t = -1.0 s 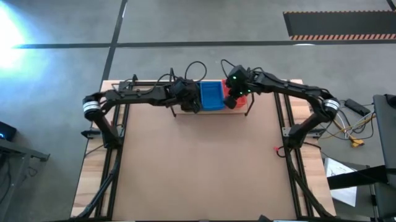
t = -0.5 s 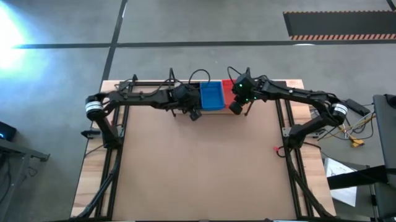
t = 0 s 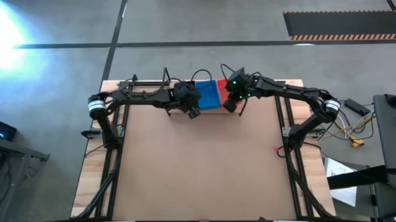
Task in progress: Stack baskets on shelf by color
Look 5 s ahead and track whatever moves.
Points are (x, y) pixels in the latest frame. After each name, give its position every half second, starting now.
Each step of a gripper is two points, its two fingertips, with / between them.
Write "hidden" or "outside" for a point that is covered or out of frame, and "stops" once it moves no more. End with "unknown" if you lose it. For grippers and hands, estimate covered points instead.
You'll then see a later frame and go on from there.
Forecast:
robot's left gripper: (196, 97)/(196, 97) (192, 101)/(192, 101) (185, 127)/(185, 127) (162, 124)/(162, 124) (156, 124)/(156, 124) (158, 128)/(158, 128) stops
robot's right gripper: (228, 97)/(228, 97) (236, 103)/(236, 103) (241, 130)/(241, 130) (244, 137)/(244, 137) (249, 145)/(249, 145) (247, 139)/(247, 139) (245, 128)/(245, 128) stops

